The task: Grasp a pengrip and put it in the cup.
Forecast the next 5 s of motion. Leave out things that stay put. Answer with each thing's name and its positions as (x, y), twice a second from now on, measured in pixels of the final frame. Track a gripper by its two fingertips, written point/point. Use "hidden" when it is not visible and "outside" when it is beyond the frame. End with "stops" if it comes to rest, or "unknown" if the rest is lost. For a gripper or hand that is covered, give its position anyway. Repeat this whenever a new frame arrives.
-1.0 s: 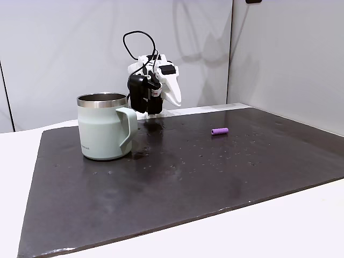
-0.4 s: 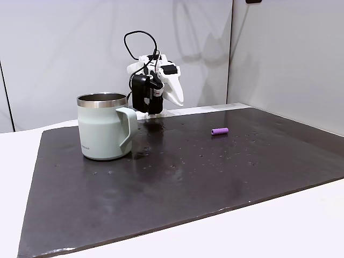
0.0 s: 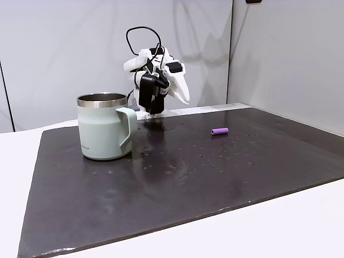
purple pen grip: (220, 131) (220, 131) (220, 131) (220, 131) (220, 131) (220, 131) (220, 131) (214, 128) (223, 88) (192, 76) (159, 66)
white robot gripper: (189, 102)/(187, 105) (204, 83)/(198, 88) (217, 91)/(209, 92) (224, 112)/(215, 109) (225, 124)/(217, 118) (225, 130)/(217, 124) (224, 136)/(217, 130) (216, 130)/(214, 127) (225, 90)/(220, 88) (193, 78)/(190, 76) (160, 68)/(159, 67)

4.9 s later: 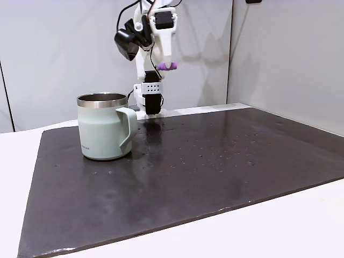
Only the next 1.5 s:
purple pen grip: (167, 66) (128, 68) (107, 67) hidden
white robot gripper: (168, 68)/(166, 67) (129, 69)/(129, 68) (107, 69)/(109, 68) (97, 59)/(107, 71)

